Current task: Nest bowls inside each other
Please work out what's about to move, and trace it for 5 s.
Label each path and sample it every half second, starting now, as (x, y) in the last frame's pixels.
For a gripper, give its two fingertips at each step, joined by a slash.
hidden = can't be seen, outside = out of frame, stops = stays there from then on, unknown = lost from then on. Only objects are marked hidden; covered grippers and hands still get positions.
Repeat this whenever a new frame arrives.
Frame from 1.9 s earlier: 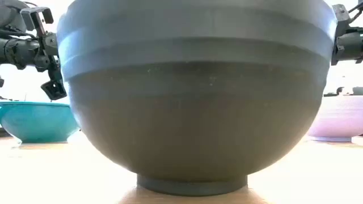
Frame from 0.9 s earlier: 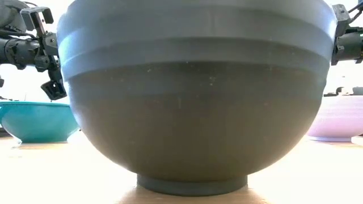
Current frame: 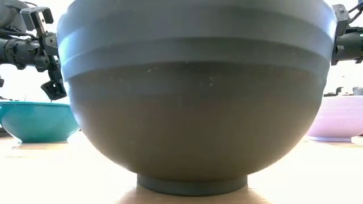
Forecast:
left gripper: (99, 76)/(108, 45) (99, 76)/(108, 45) (99, 76)/(108, 45) (99, 76)/(108, 45) (99, 76)/(108, 45) (100, 66)/(109, 38) (101, 53)/(111, 29) (102, 40)/(113, 20) (108, 49)/(121, 30) (114, 59)/(128, 41) (116, 65)/(130, 48)
right gripper: (278, 65)/(275, 42) (278, 64)/(275, 42) (278, 63)/(275, 41) (278, 63)/(275, 41) (278, 63)/(275, 41) (278, 55)/(273, 34) (278, 45)/(270, 25) (278, 34)/(267, 17) outside outside outside

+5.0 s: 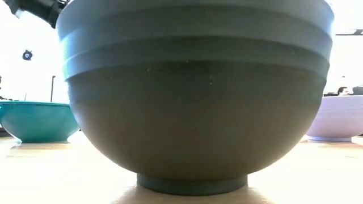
left gripper: (116, 65)/(130, 48) (116, 65)/(130, 48) (116, 65)/(130, 48) (116, 65)/(130, 48) (116, 65)/(130, 48) (116, 65)/(130, 48) (118, 57)/(130, 42) (119, 51)/(129, 37) (119, 53)/(129, 40) stops

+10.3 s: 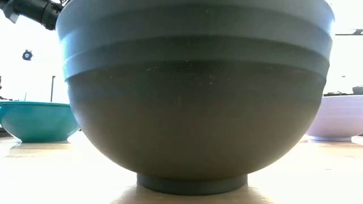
left gripper: (118, 59)/(128, 46) (118, 59)/(128, 46) (118, 59)/(128, 46) (118, 59)/(128, 46) (118, 59)/(128, 46) (118, 59)/(128, 46) (118, 59)/(128, 46) (115, 61)/(126, 48) (100, 73)/(118, 55) (87, 83)/(111, 68) (78, 92)/(108, 88)

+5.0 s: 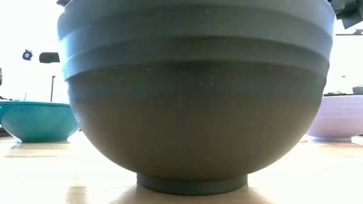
teal bowl: (43, 121) (43, 121) (43, 121) (42, 121) (53, 117) hidden hidden hidden hidden hidden hidden
left gripper: (78, 92)/(108, 88) (77, 92)/(107, 90) (74, 102)/(102, 100) (73, 111)/(91, 109) (83, 107)/(90, 105) (122, 89)/(128, 86) (161, 85)/(166, 83) (193, 92)/(199, 90) (206, 101)/(213, 99) (196, 100)/(208, 97) (179, 92)/(195, 89)
right gripper: (267, 54)/(255, 37) (267, 54)/(255, 37) (267, 54)/(255, 37) (267, 54)/(255, 37) (267, 54)/(255, 37) (270, 56)/(259, 39) (278, 60)/(267, 43) (288, 66)/(279, 47) (297, 68)/(288, 48) (296, 68)/(287, 49) (289, 69)/(280, 49)

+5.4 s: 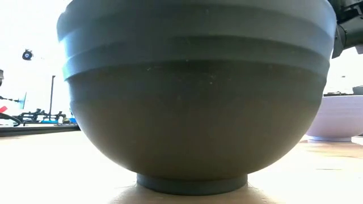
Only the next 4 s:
left gripper: (164, 85)/(184, 82) (147, 79)/(170, 76) (138, 75)/(161, 72) (138, 69)/(161, 66) (153, 65)/(176, 62) (164, 68)/(187, 65) stops

